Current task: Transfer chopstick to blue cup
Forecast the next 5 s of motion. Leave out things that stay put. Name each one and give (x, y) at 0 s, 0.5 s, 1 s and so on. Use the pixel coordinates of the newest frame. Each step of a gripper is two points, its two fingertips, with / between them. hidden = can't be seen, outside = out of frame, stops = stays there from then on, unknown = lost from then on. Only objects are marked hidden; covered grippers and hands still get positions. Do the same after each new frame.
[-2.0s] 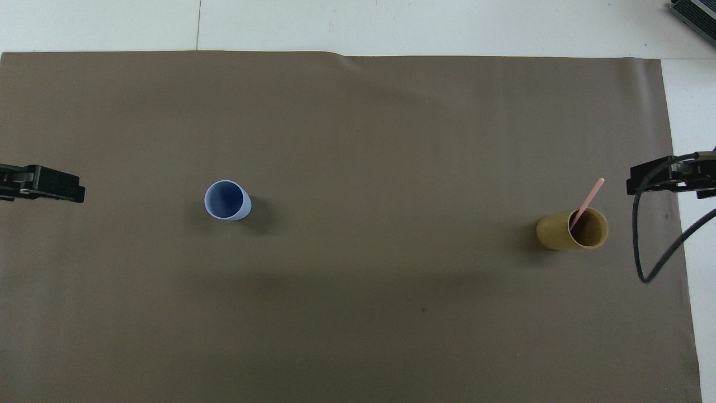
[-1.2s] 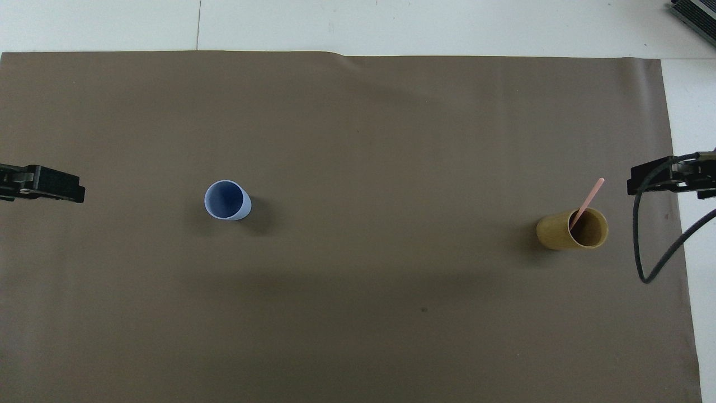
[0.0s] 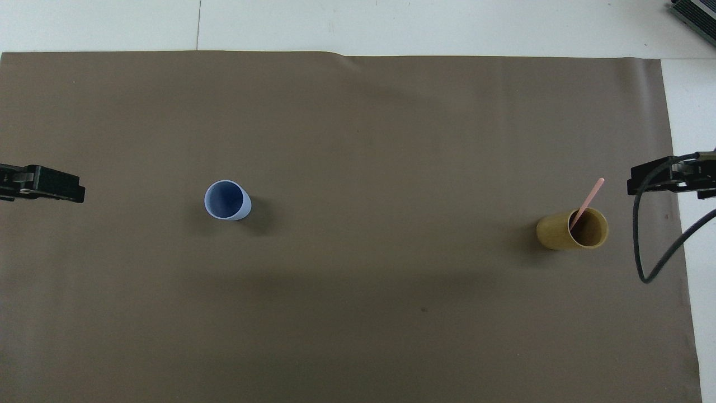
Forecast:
robot's left gripper: (76, 193)/(8, 192) (76, 193)/(8, 192) (76, 193)/(8, 192) (76, 193)/(8, 192) (76, 193)/(8, 192) (76, 193)/(8, 192) (76, 193)/(8, 192) (76, 193)/(8, 192) (81, 193)/(14, 192) (187, 184)/(135, 182) (218, 199)/(174, 198)

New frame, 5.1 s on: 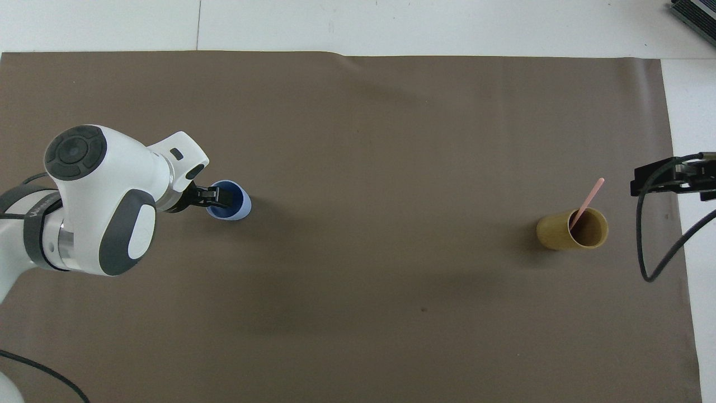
blue cup: (227, 200) (227, 200) (247, 200) (276, 202) (362, 224) (370, 217) (369, 213) stops
pink chopstick: (584, 207) (584, 207) (584, 207) (584, 207) (584, 207) (584, 207) (584, 207) (583, 207) (585, 206) (601, 187) (603, 171)
robot's left gripper: (222, 200)/(179, 199) (221, 205)/(202, 205) (227, 196)/(225, 196) (302, 208)/(300, 208) (340, 219)/(338, 218) (350, 213)/(348, 213) (363, 209)/(327, 201) (294, 166)/(246, 165) (188, 155)/(136, 152) (124, 175)/(62, 171) (96, 184)/(28, 181)
robot's right gripper: (702, 193)/(636, 189) (702, 193)/(636, 189) (702, 193)/(636, 189) (702, 193)/(636, 189) (684, 163)/(622, 162) (636, 156)/(584, 162) (633, 169)/(584, 177) (610, 173)/(591, 176) (600, 171)/(596, 172) (626, 142)/(622, 142) (643, 126)/(638, 127)

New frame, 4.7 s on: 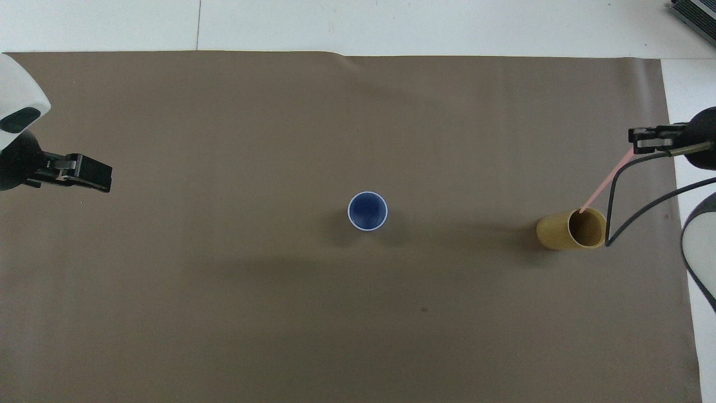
pink chopstick: (610, 177) (600, 168) (534, 167) hidden hidden hidden (364, 197) (374, 191) stops
robot's left gripper: (104, 183)/(37, 179) (92, 185)/(25, 182) (88, 185)/(22, 182) (89, 193)/(23, 189) (84, 193)/(17, 188) (80, 194)/(13, 189) stops
robot's right gripper: (638, 133)/(634, 134) (625, 121)/(621, 122) (530, 117)/(526, 119) (436, 133)/(431, 136) (369, 156)/(366, 159) (353, 185)/(350, 188) (360, 183)/(345, 196) (386, 160)/(348, 191) (507, 168)/(455, 197) (596, 169)/(540, 174) (621, 186)/(562, 186)

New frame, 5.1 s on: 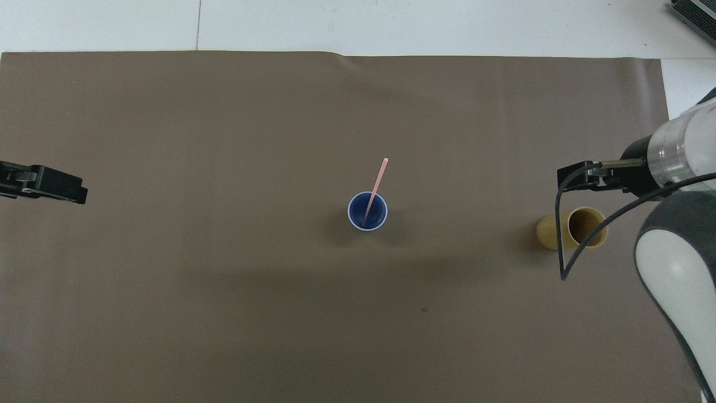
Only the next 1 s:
robot's right gripper: (622, 185)/(563, 185) (619, 185)/(560, 185) (645, 192)/(585, 188)

